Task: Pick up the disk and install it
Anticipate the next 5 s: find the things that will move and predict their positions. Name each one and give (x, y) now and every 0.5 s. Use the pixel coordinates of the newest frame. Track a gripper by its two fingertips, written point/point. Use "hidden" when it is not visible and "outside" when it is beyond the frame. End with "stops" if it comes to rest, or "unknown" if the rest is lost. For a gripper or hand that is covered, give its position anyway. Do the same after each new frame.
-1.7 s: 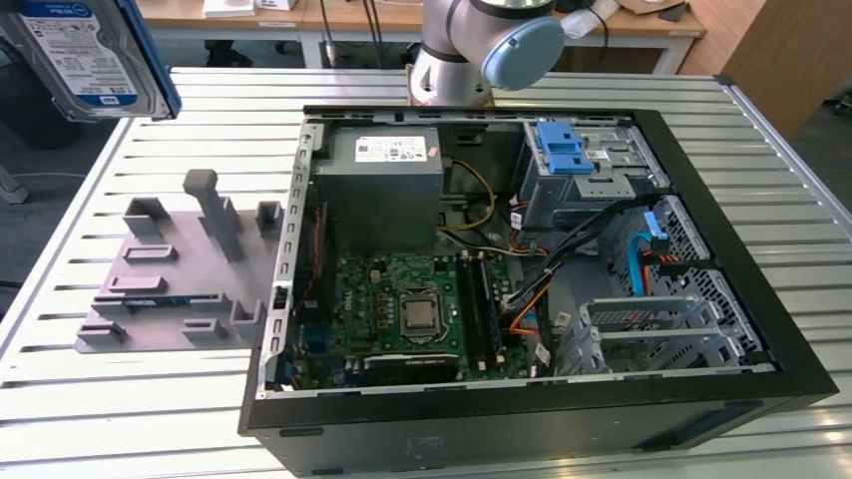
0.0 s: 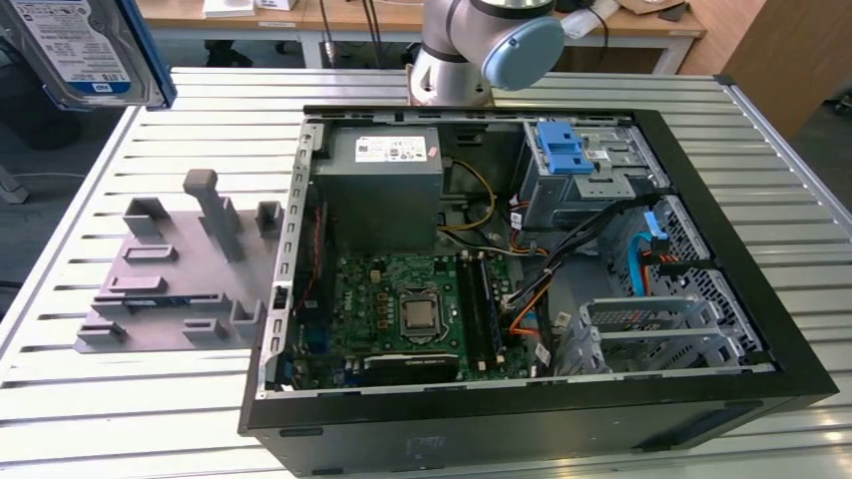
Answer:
hard disk in blue caddy: (68, 28) (68, 28) (68, 28) (69, 30) (72, 32) (78, 34) (82, 35) (88, 35) (91, 36) stops
gripper: outside/(4, 2) outside/(4, 2) outside/(3, 2) outside/(2, 6) outside/(6, 7) outside/(13, 8) outside/(20, 9) outside/(26, 9) outside/(29, 10) stops

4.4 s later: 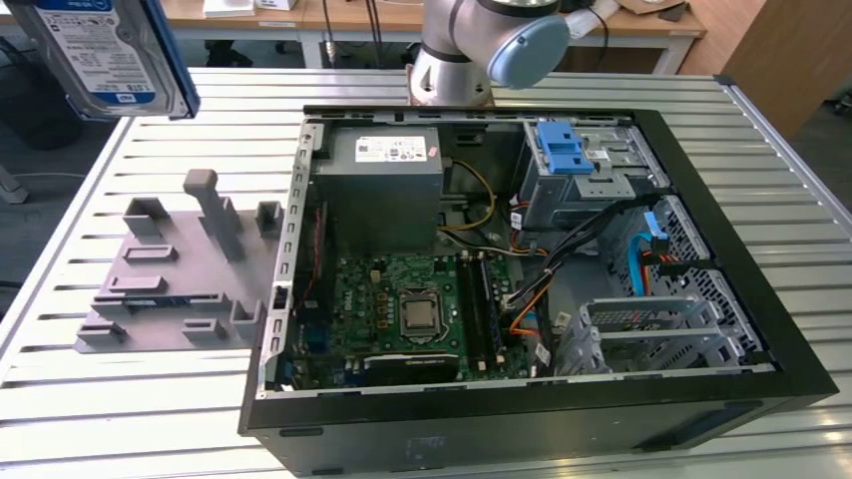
hard disk in blue caddy: (93, 37) (96, 39) (99, 42) (103, 43) (108, 44) (117, 46) (121, 47) (121, 47) (122, 47) stops
gripper: outside/(31, 11) outside/(32, 14) (50, 1)/(34, 17) (55, 2)/(38, 18) (61, 2)/(45, 18) (72, 3)/(57, 19) (74, 3)/(58, 19) (74, 3)/(58, 19) (76, 3)/(61, 19) stops

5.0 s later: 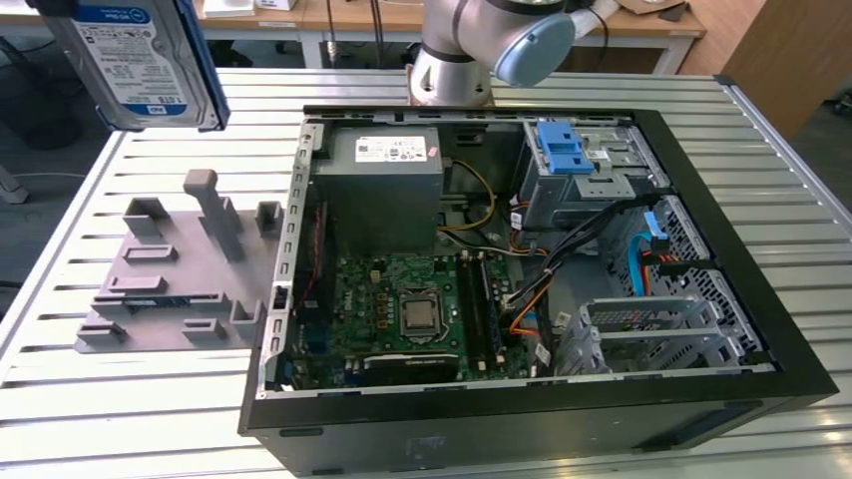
hard disk in blue caddy: (128, 49) (133, 51) (136, 53) (139, 55) (140, 55) (144, 55) (148, 56) (154, 56) (160, 58) (166, 60) (171, 62)
gripper: (81, 6)/(66, 23) (85, 9)/(70, 25) (88, 10)/(73, 27) (91, 11)/(76, 28) (92, 11)/(77, 28) (95, 11)/(81, 28) (101, 11)/(87, 28) (107, 12)/(93, 29) (113, 13)/(99, 30) (120, 14)/(106, 31) (124, 16)/(111, 33)

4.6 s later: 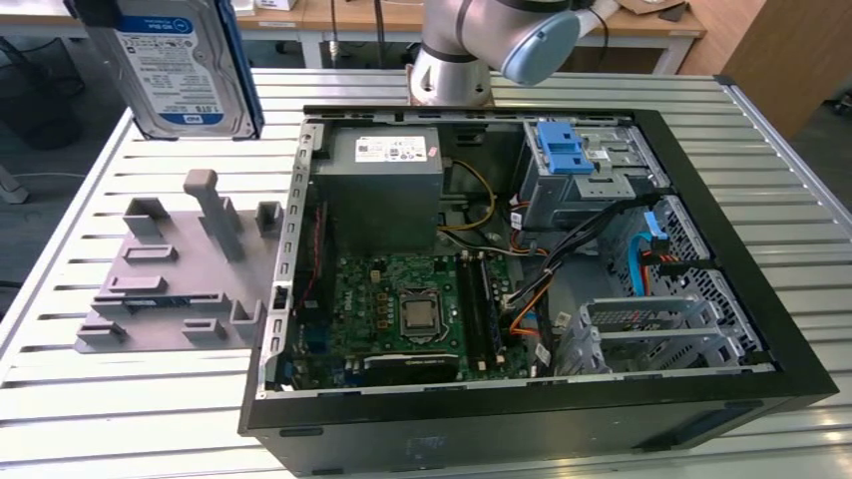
hard disk in blue caddy: (168, 60) (172, 63) (176, 65) (180, 67) (185, 70) (190, 73) (193, 74) (196, 75) (199, 75) stops
gripper: (121, 15)/(107, 32) (125, 17)/(112, 34) (128, 20)/(115, 38) (133, 23)/(120, 41) (139, 25)/(126, 44) (144, 28)/(131, 46) (149, 30)/(137, 49) (151, 30)/(139, 49) stops

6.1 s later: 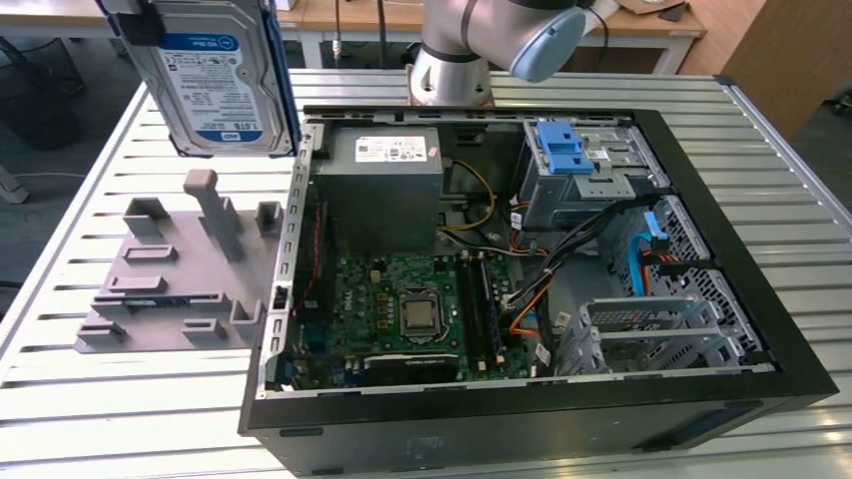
hard disk in blue caddy: (210, 76) (213, 76) (216, 76) (217, 76) (219, 76) (221, 76) (223, 76) (225, 76) (227, 76) stops
gripper: (163, 31)/(151, 49) (165, 31)/(154, 49) (168, 31)/(156, 49) (168, 31)/(157, 49) (171, 30)/(160, 49) (174, 31)/(163, 49) (176, 31)/(165, 49) (179, 31)/(168, 49) (181, 31)/(170, 49) stops

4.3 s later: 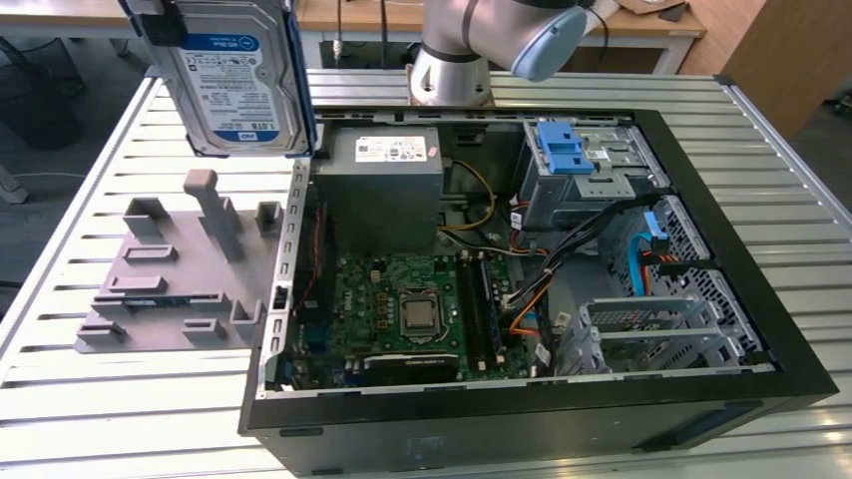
hard disk in blue caddy: (229, 76) (231, 76) (235, 76) (240, 76) (247, 76) (250, 76) (253, 76) (261, 77) (268, 79) (276, 80) (285, 82)
gripper: (183, 31)/(172, 49) (185, 31)/(174, 49) (191, 31)/(181, 49) (192, 31)/(182, 49) (200, 31)/(191, 49) (205, 31)/(195, 49) (206, 32)/(197, 50) (208, 34)/(198, 53) (217, 36)/(209, 55) (229, 37)/(220, 56) (240, 37)/(232, 56)

